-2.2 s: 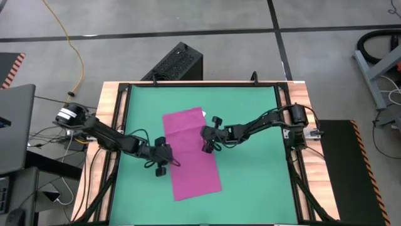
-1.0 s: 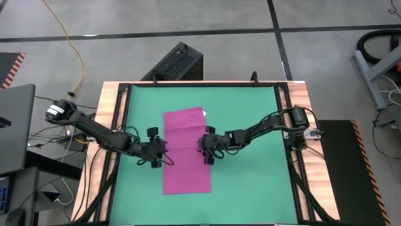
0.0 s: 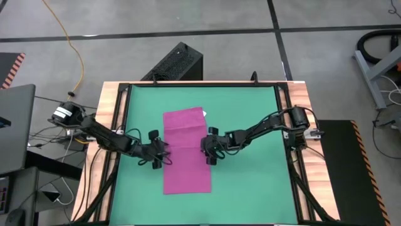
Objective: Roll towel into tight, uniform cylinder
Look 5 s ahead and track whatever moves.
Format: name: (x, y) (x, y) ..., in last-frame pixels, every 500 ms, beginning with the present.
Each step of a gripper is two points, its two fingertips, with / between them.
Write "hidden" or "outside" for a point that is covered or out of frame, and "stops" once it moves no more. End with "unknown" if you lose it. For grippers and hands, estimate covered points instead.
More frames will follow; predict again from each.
magenta towel: (186, 152) (186, 152) (186, 152) (187, 149) (188, 137) (190, 116) (191, 114) (191, 124) (192, 134) (193, 135) (194, 129)
robot's left gripper: (168, 146)/(169, 153) (166, 148)/(167, 155) (166, 152)/(166, 153) (166, 150)/(166, 150) (170, 136)/(170, 136) (172, 106)/(172, 106) (173, 77)/(173, 77) (174, 92)/(174, 92) (173, 114)/(173, 114) (173, 120)/(173, 120) (176, 111)/(176, 111)
robot's right gripper: (200, 151)/(201, 143) (202, 150)/(203, 145) (202, 146)/(202, 146) (202, 141)/(202, 141) (203, 129)/(203, 129) (204, 102)/(204, 102) (210, 80)/(211, 80) (209, 94)/(209, 93) (212, 119)/(212, 119) (213, 122)/(213, 122) (213, 111)/(214, 111)

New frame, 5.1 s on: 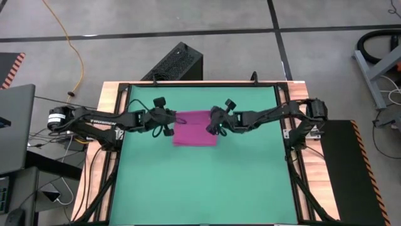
magenta towel: (195, 128) (202, 121) (203, 122) (203, 125) (201, 126) stops
robot's left gripper: (176, 111)/(176, 111) (178, 112)/(179, 117) (183, 122)/(184, 126) (184, 131)/(184, 134) (177, 138)/(177, 143) (188, 146)/(186, 154) (182, 133)/(182, 140) (180, 130)/(182, 137) (180, 140)/(180, 147) (179, 141)/(179, 149) (182, 145)/(181, 152)
robot's right gripper: (213, 111)/(213, 110) (215, 102)/(217, 101) (210, 110)/(213, 106) (211, 146)/(211, 141) (212, 150)/(212, 140) (212, 150)/(211, 140) (209, 145)/(208, 134) (214, 128)/(214, 126) (214, 138)/(214, 138) (208, 141)/(208, 137) (210, 147)/(210, 140)

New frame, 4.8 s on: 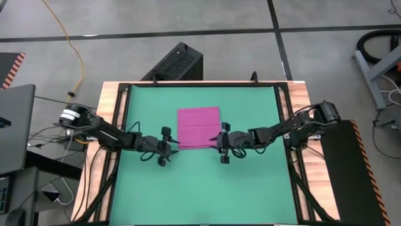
magenta towel: (199, 127) (200, 127) (200, 127) (200, 127) (200, 130) (199, 133) (201, 135) stops
robot's left gripper: (181, 143)/(180, 151) (184, 144)/(183, 151) (182, 142)/(181, 147) (181, 145)/(181, 146) (180, 145)/(180, 145) (178, 148)/(178, 148) (181, 147)/(181, 147) (182, 141)/(182, 141) stops
robot's right gripper: (209, 146)/(209, 139) (211, 147)/(211, 140) (211, 151)/(211, 145) (214, 139)/(215, 134) (211, 135)/(211, 134) (213, 144)/(213, 143) (212, 149)/(212, 149) (211, 152)/(211, 151) (212, 152)/(212, 152) (212, 148)/(212, 148) (216, 166)/(216, 158)

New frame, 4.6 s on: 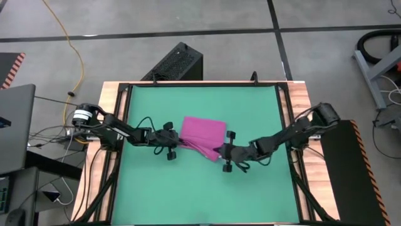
robot's right gripper: (213, 150)/(213, 148) (215, 165)/(216, 155) (212, 163)/(213, 153) (212, 156)/(214, 147) (215, 142)/(220, 132) (211, 154)/(213, 144) (199, 155)/(202, 145) (203, 151)/(205, 142) (199, 154)/(202, 144) (203, 151)/(206, 142) (211, 146)/(214, 138)

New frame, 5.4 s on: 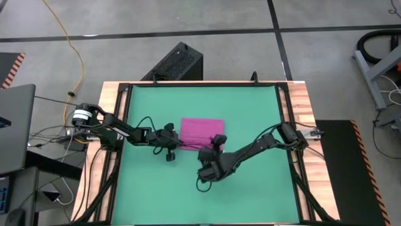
robot's right gripper: (207, 145)/(211, 136) (201, 152)/(205, 142) (209, 149)/(213, 140) (210, 148)/(215, 139) (205, 153)/(210, 144) (199, 152)/(203, 143) (200, 153)/(204, 143) (207, 150)/(211, 141) (213, 146)/(217, 138) (215, 146)/(220, 137) (211, 161)/(215, 151)

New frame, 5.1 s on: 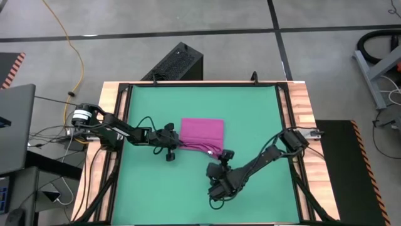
robot's right gripper: (212, 162)/(216, 152) (214, 165)/(217, 156) (214, 162)/(217, 154) (215, 155)/(218, 148) (218, 150)/(220, 145) (220, 144)/(222, 139) (221, 134)/(223, 129) (211, 154)/(213, 148) (212, 163)/(212, 160) (215, 152)/(215, 151) (217, 144)/(217, 144)

